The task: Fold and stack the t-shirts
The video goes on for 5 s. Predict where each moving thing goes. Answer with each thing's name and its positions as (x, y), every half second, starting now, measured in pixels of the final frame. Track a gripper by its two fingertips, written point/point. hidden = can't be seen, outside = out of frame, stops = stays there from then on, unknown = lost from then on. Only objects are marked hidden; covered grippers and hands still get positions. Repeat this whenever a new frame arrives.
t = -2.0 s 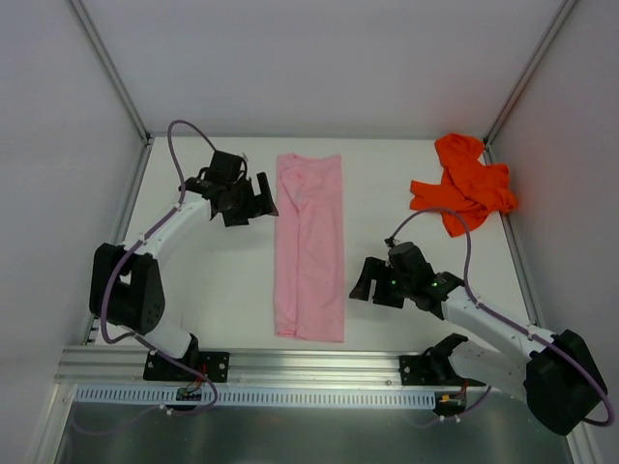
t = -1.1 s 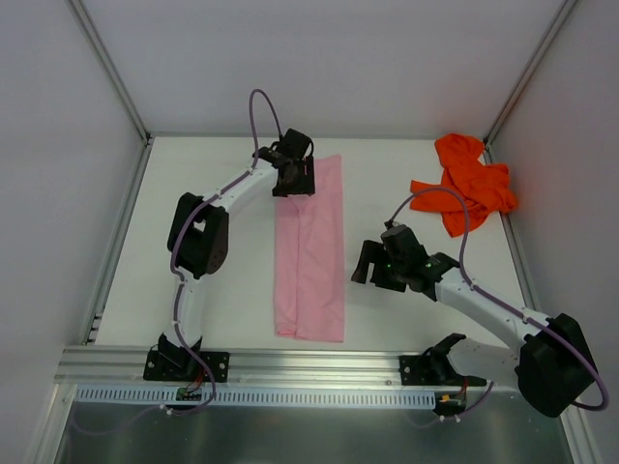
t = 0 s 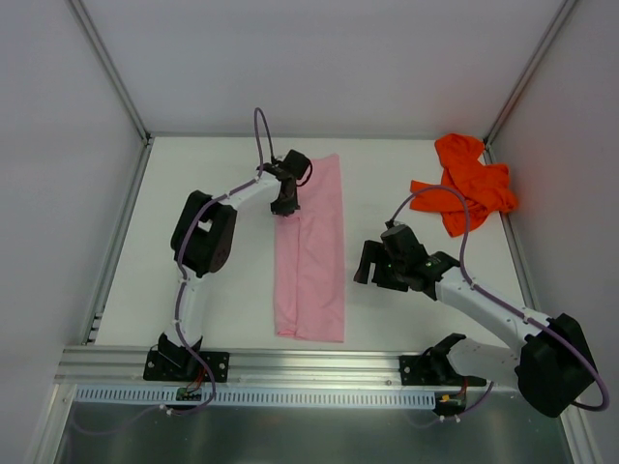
robot's left gripper: (284, 214)/(285, 214) (272, 211)/(290, 207) (272, 177)/(293, 173) (283, 191)/(300, 189) (279, 194)/(298, 193) (277, 194)/(297, 194) (276, 194)/(300, 195) (276, 196)/(298, 197) (282, 198)/(288, 198) (269, 199)/(286, 199) (269, 197)/(286, 197)

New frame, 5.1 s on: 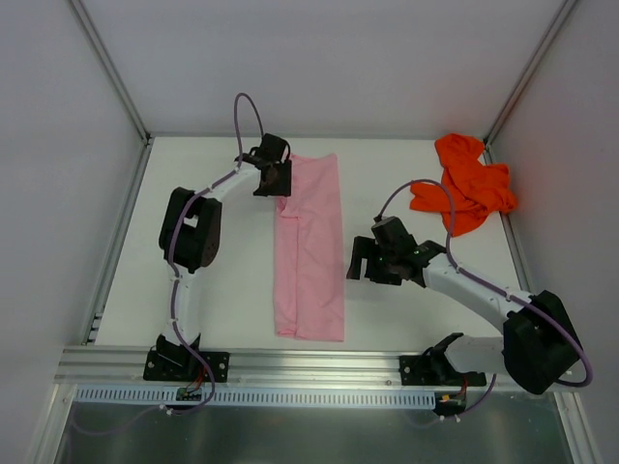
robot's left gripper: (268, 195)/(286, 195) (263, 197)/(282, 196) (270, 185)/(290, 185) (257, 190)/(272, 190) (257, 191)/(277, 190) (277, 200)/(296, 198) (272, 213)/(278, 212) (266, 214)/(273, 214) (251, 183)/(268, 179) (252, 189)/(267, 186) (262, 189)/(264, 189)
robot's right gripper: (348, 276)/(375, 280) (348, 275)/(375, 279) (347, 273)/(374, 277) (347, 272)/(374, 276) (345, 271)/(373, 275) (338, 258)/(365, 261) (338, 258)/(365, 261) (338, 259)/(365, 262) (337, 256)/(364, 257) (339, 257)/(366, 259) (342, 258)/(369, 260)

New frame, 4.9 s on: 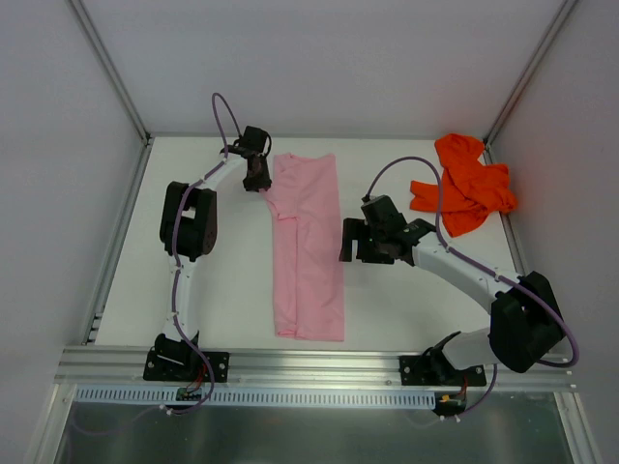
robot's left gripper: (259, 190)/(265, 189) (264, 186)/(265, 186) (283, 172)/(284, 172) (285, 182)/(286, 182) (294, 175)/(295, 174) (298, 179)/(305, 175) (282, 169)/(304, 160) (277, 192)/(289, 189) (285, 201)/(296, 199) (293, 209)/(306, 207) (285, 210)/(303, 207)

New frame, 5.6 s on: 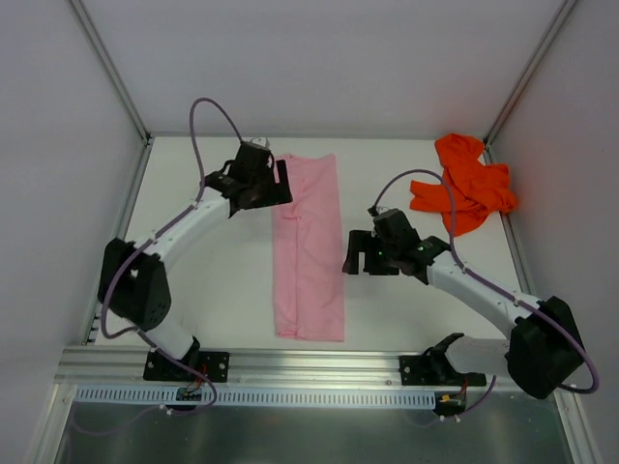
pink t-shirt: (308, 247) (308, 247) (308, 247) (308, 247) (307, 248) (307, 247) (306, 232) (305, 220) (303, 214) stops
robot's left gripper: (266, 202)/(291, 198) (255, 294)/(277, 287) (264, 327)/(283, 319) (276, 329)/(290, 322) (279, 331)/(282, 330) (275, 327)/(276, 327) (277, 293)/(277, 292) (269, 252)/(270, 252) (277, 227)/(277, 227) (276, 212)/(277, 212) (277, 212)/(278, 212)
robot's right gripper: (343, 269)/(370, 269) (351, 308)/(375, 312) (344, 329)/(365, 333) (332, 333)/(346, 336) (338, 335)/(341, 336) (342, 336)/(342, 336) (342, 296)/(342, 296) (336, 255)/(336, 255) (329, 227)/(329, 227) (326, 214)/(326, 214) (323, 214)/(323, 214)

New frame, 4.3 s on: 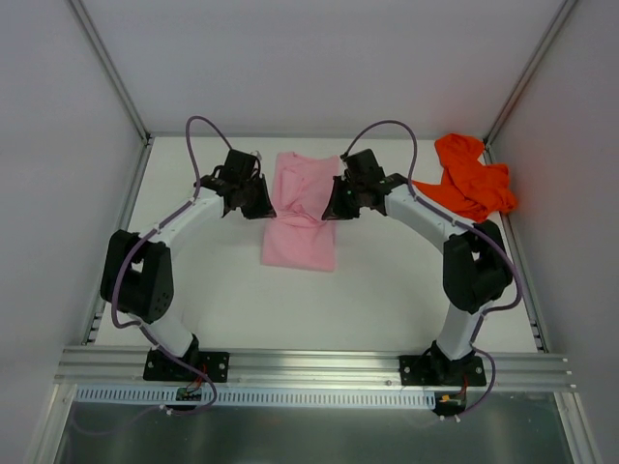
robot's left gripper: (275, 214)/(275, 214) (276, 212)/(277, 212) (268, 211)/(278, 208) (267, 188)/(288, 181) (277, 231)/(278, 230) (281, 232)/(281, 232) (278, 233)/(279, 233) (257, 211)/(282, 205) (237, 243)/(267, 238) (244, 256)/(272, 249) (253, 257)/(275, 249)
robot's right gripper: (324, 217)/(324, 217) (324, 216)/(324, 216) (321, 207)/(326, 209) (316, 194)/(333, 195) (313, 240)/(315, 240) (311, 222)/(312, 222) (311, 188)/(314, 187) (315, 172)/(345, 165) (330, 268)/(359, 269) (321, 262)/(347, 267) (327, 259)/(338, 262)

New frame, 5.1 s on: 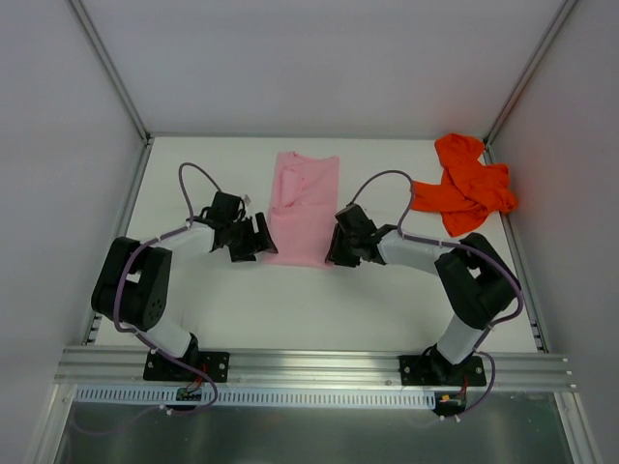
robot's left gripper: (256, 258)/(277, 251) (269, 263)/(284, 258) (265, 262)/(281, 257) (263, 260)/(271, 257) (262, 259)/(273, 254) (262, 259)/(271, 255) (261, 259)/(269, 255) (257, 260)/(264, 256) (259, 259)/(267, 255) (263, 257)/(264, 257) (262, 264)/(263, 264)

